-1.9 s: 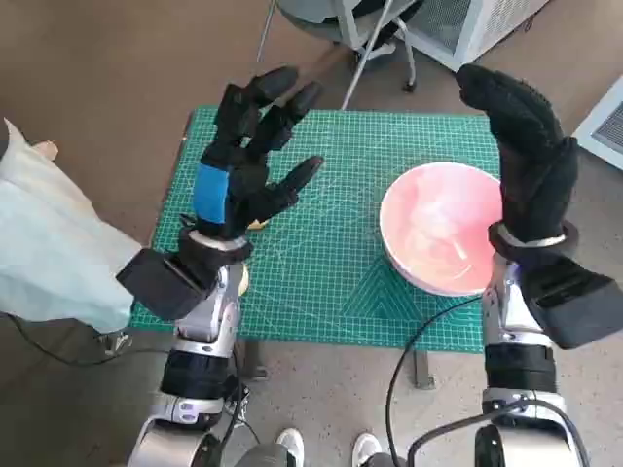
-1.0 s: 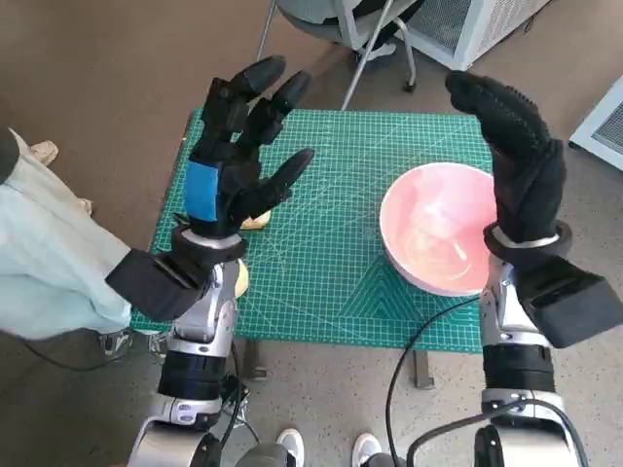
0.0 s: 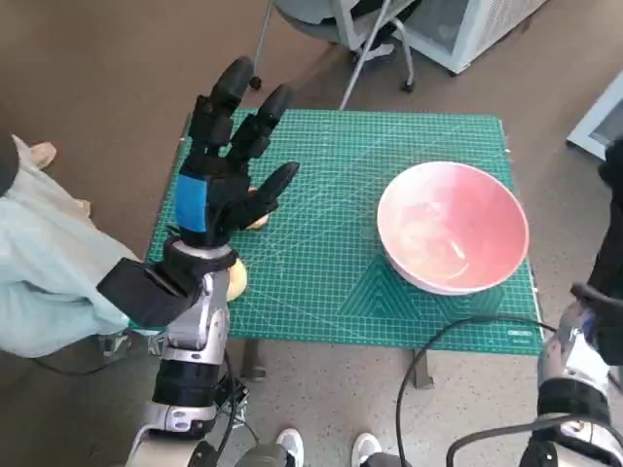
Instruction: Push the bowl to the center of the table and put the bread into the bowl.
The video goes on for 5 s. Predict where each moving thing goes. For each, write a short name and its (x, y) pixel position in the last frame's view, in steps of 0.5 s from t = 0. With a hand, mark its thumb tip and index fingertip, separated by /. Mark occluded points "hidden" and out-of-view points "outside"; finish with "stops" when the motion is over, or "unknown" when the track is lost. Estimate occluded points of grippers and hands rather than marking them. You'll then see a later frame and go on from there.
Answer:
pink bowl: (454, 229) (452, 228) (440, 226) (419, 220) (395, 211) (383, 207) stops
hand on the left: (296, 165)/(287, 88) (292, 166)/(282, 90) (285, 168)/(277, 93) (275, 176)/(268, 101) (260, 187)/(251, 111) (241, 205)/(233, 128) (206, 250)/(212, 164) (199, 242)/(213, 162) (200, 219)/(219, 149) (220, 198)/(247, 131) (232, 209)/(261, 141)
hand on the right: (621, 199)/(605, 156) (615, 210)/(575, 186) (580, 209)/(541, 188) (559, 183)/(518, 167) (542, 159)/(500, 146) (530, 147)/(488, 136) (548, 110)/(497, 89) (542, 116)/(463, 78) (529, 135)/(417, 78) (515, 149)/(398, 87) (525, 158)/(407, 93)

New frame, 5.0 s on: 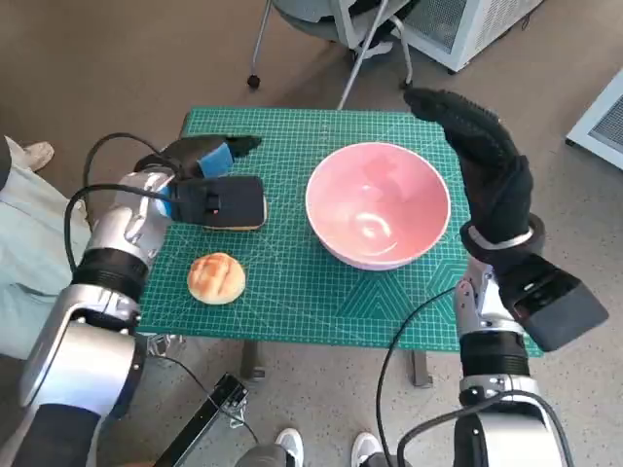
long striped bread: (235, 208) (235, 208) (235, 209) (238, 203) (263, 124) (331, 114) (376, 142) (373, 195) (374, 217) (378, 218) (381, 219)
hand on the left: (232, 209)/(261, 141) (239, 218)/(260, 166) (245, 226)/(260, 184) (247, 218)/(262, 178) (258, 148)/(284, 94) (320, 140)/(356, 84) (364, 162)/(405, 110) (360, 200)/(401, 157) (325, 230)/(369, 184) (269, 253)/(319, 197) (213, 277)/(268, 210)
hand on the right: (525, 158)/(407, 93) (531, 158)/(415, 93) (535, 161)/(421, 95) (537, 166)/(423, 98) (541, 165)/(425, 99) (543, 166)/(426, 100) (546, 169)/(429, 102) (552, 177)/(435, 108) (553, 180)/(436, 111) (550, 179)/(433, 112) (548, 179)/(431, 113)

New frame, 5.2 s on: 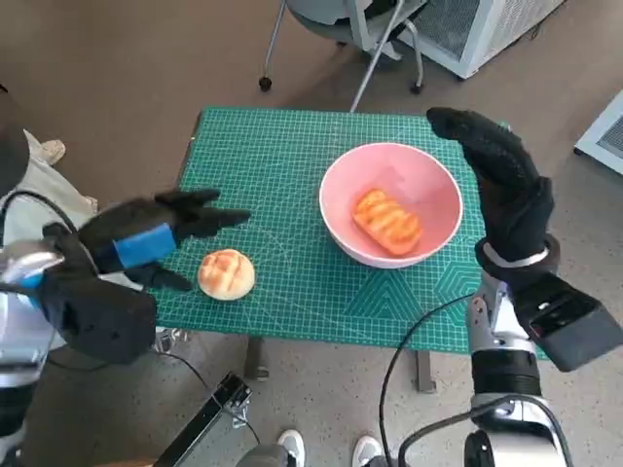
round bread bun: (219, 277) (219, 277) (219, 277) (218, 270) (232, 197) (301, 143) (346, 161) (354, 201) (360, 233) stops
hand on the left: (191, 286)/(248, 215) (198, 296)/(253, 232) (206, 299)/(259, 253) (208, 294)/(256, 259) (227, 226)/(268, 184) (299, 176)/(341, 129) (342, 181)/(392, 130) (350, 199)/(406, 141) (353, 203)/(408, 137) (336, 155)/(357, 72) (322, 116)/(317, 20)
hand on the right: (547, 179)/(430, 114) (545, 174)/(426, 113) (547, 173)/(427, 112) (550, 173)/(428, 111) (549, 172)/(428, 110) (545, 170)/(424, 108) (550, 170)/(430, 107) (562, 171)/(443, 105) (575, 166)/(456, 95) (588, 134)/(470, 55) (599, 109)/(482, 23)

